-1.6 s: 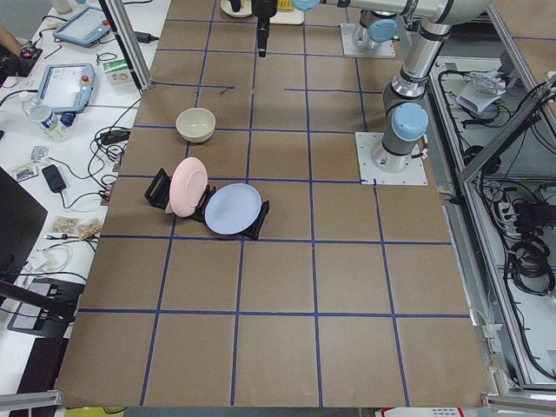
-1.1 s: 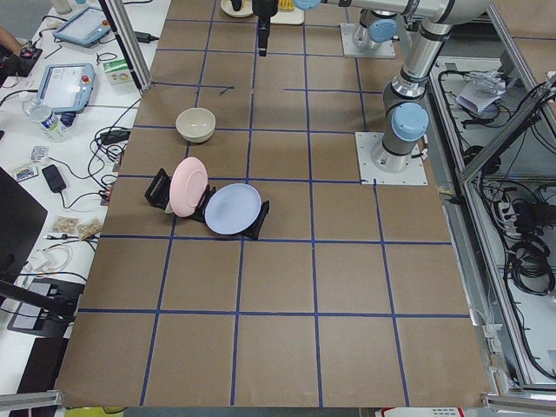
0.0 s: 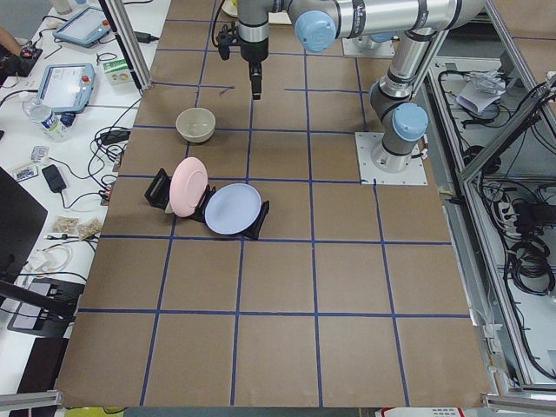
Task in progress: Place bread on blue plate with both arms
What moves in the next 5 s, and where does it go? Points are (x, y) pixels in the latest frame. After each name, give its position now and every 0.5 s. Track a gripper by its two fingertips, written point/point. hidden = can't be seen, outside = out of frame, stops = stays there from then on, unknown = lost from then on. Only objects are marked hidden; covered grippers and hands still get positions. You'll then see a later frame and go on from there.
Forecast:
blue plate: (233, 208) (233, 208) (233, 208) (233, 208) (233, 208) (233, 208) (235, 201) (240, 187) (244, 173) (245, 144) (247, 119)
right gripper: (256, 99)/(256, 95) (252, 145)/(251, 140) (247, 191)/(246, 185) (242, 236)/(241, 229) (242, 239)/(241, 232) (242, 241)/(241, 235) (245, 235)/(243, 229) (248, 221)/(247, 216) (252, 207)/(250, 204) (252, 175)/(250, 171) (255, 143)/(254, 140)

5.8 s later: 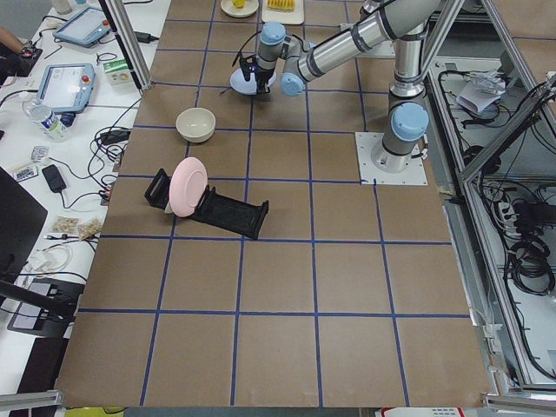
yellow ridged bread: (281, 3) (281, 3) (281, 3) (281, 3) (281, 3) hidden hidden hidden (259, 28) (247, 57) (249, 68)
right gripper: (262, 93)/(261, 90) (260, 93)/(260, 89) (258, 92)/(259, 87) (266, 75)/(266, 70) (269, 61)/(269, 56) (266, 62)/(266, 57) (262, 63)/(262, 59) stops
left gripper: outside outside outside outside outside outside outside outside (256, 29)/(256, 24) (244, 58)/(244, 52) (244, 67)/(244, 62)

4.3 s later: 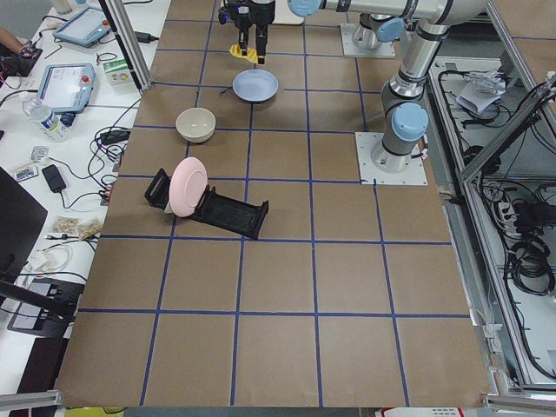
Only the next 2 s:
yellow ridged bread: (246, 54) (248, 64) (250, 75) (252, 83) (252, 83)
left gripper: (244, 56)/(244, 49) (244, 65)/(244, 59) (243, 74)/(244, 68) (243, 80)/(244, 75) outside

